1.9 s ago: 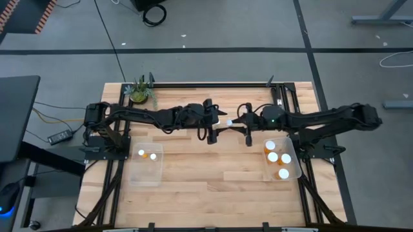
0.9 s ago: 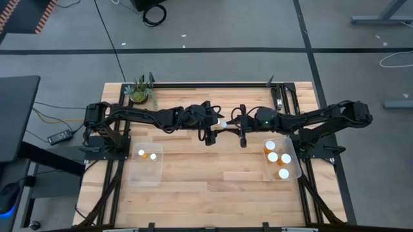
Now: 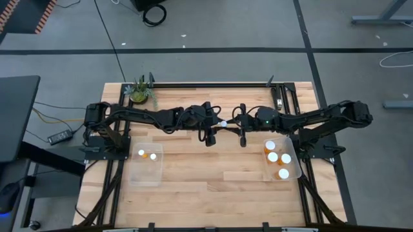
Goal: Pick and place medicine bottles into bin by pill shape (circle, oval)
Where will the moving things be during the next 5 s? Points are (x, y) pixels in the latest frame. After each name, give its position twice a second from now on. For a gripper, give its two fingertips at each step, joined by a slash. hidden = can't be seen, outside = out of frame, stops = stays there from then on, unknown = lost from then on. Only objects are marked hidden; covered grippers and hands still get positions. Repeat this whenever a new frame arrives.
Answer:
small white medicine bottle: (223, 124) (221, 127) (214, 137) (209, 146) hidden hidden hidden (149, 165) stops
robot's left gripper: (224, 121)/(225, 126) (224, 121)/(225, 127) (215, 133)/(215, 138) (207, 152)/(207, 157) (188, 173)/(188, 178) (170, 179)/(171, 184) (162, 166)/(164, 172) (151, 165)/(154, 170) (148, 161)/(151, 165) (150, 163)/(153, 167) (149, 161)/(154, 168)
robot's right gripper: (223, 128)/(223, 124) (224, 131)/(224, 125) (229, 135)/(230, 127) stops

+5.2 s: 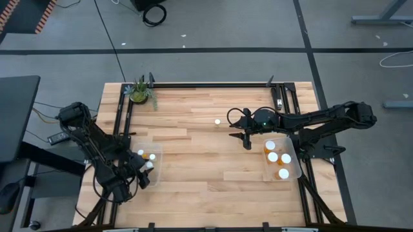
small white medicine bottle: (217, 123) (217, 123) (217, 123) (217, 123) (217, 123) (217, 123) (217, 123) (216, 127) (214, 135) (214, 139) (211, 141)
robot's left gripper: (149, 161)/(154, 168) (147, 160)/(153, 169) (154, 157)/(160, 167) (163, 157)/(168, 166) (168, 157)/(172, 167) (171, 159)/(174, 168) (180, 160)/(182, 169) (190, 147)/(192, 156) (194, 135)/(195, 143) (199, 139)/(199, 147) (195, 143)/(196, 152)
robot's right gripper: (229, 135)/(229, 127) (229, 133)/(230, 125) (229, 131)/(230, 124) (223, 130)/(225, 123) (218, 130)/(220, 123) (216, 128)/(217, 122) (216, 127)/(217, 123) (215, 129)/(216, 124) (212, 141)/(213, 137) (212, 143)/(213, 139) (210, 147)/(211, 143)

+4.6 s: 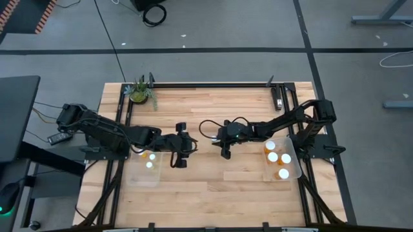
small white medicine bottle: (214, 140) (211, 142) (205, 145) (203, 146) (203, 146) (202, 146) (202, 146) (201, 146) (198, 148) (189, 159) (177, 166)
robot's left gripper: (198, 141)/(198, 149) (195, 142)/(196, 152) (195, 141)/(197, 152) (201, 141)/(202, 153) (202, 139)/(204, 149) (202, 139)/(204, 148) (203, 141)/(204, 147) (202, 141)/(203, 147) (198, 144)/(199, 149) (190, 158)/(191, 163) (181, 171)/(181, 177)
robot's right gripper: (212, 144)/(213, 139) (210, 148)/(210, 143) (202, 151)/(202, 147) (201, 151)/(201, 147) (201, 151)/(201, 146) (200, 150)/(200, 145) (200, 150)/(200, 145) (200, 151)/(200, 145) (204, 152)/(204, 144) (206, 153)/(206, 144) (208, 151)/(208, 142)

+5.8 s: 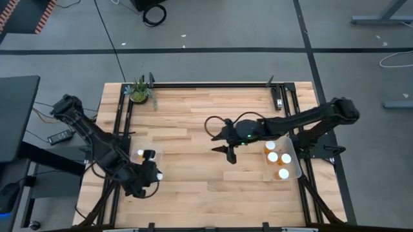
small white medicine bottle: (159, 177) (155, 176) (152, 175) (152, 175) (149, 176) (148, 173) (147, 172) (148, 174) (151, 173) stops
robot's left gripper: (162, 174)/(160, 180) (155, 172)/(154, 179) (154, 174)/(153, 180) (154, 173)/(153, 179) (152, 175)/(150, 181) (150, 171)/(149, 177) (149, 168)/(148, 175) (150, 172)/(148, 179) (154, 171)/(153, 178) (156, 169)/(155, 175) (157, 170)/(155, 176)
robot's right gripper: (212, 150)/(211, 141) (216, 154)/(217, 144) (217, 155)/(218, 145) (217, 155)/(218, 145) (217, 155)/(218, 146) (217, 156)/(218, 146) (217, 156)/(218, 146) (217, 156)/(218, 146) (217, 156)/(218, 146) (217, 156)/(218, 146) (213, 158)/(214, 148)

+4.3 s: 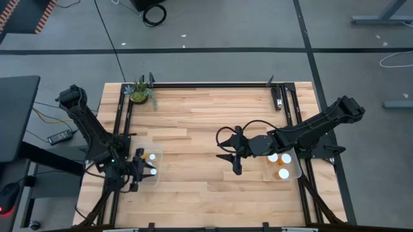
small white medicine bottle: (154, 172) (154, 173) (158, 170) (166, 166) (170, 164) (172, 163) (175, 162) (175, 162) (174, 162) (173, 162) (170, 164)
robot's left gripper: (155, 169)/(155, 175) (156, 169)/(155, 175) (159, 170)/(158, 176) (168, 164)/(167, 170) (175, 160)/(174, 167) (177, 158)/(176, 165) (178, 158)/(176, 165) (178, 158)/(176, 165) (176, 158)/(175, 165) (176, 158)/(175, 165) (174, 160)/(172, 167)
robot's right gripper: (217, 156)/(218, 146) (217, 156)/(218, 146) (206, 160)/(207, 150) (197, 162)/(198, 152) (192, 160)/(194, 151) (179, 165)/(180, 155) (177, 165)/(176, 156) (176, 165)/(176, 160) (178, 166)/(178, 160) (179, 166)/(179, 160) (184, 168)/(184, 159)

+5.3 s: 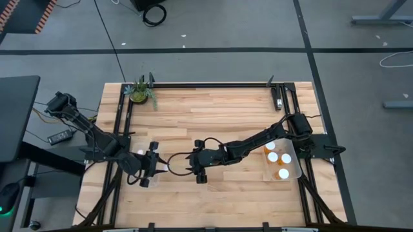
small white medicine bottle: (166, 168) (159, 174) (154, 170) (151, 172) (148, 175) (144, 174) (144, 168) (143, 172) (145, 175) stops
robot's left gripper: (169, 165)/(168, 171) (162, 171)/(160, 177) (156, 168)/(155, 174) (154, 169)/(153, 175) (151, 173)/(150, 178) (146, 172)/(144, 178) (145, 166)/(145, 171) (143, 169)/(142, 175) (146, 173)/(145, 179) stops

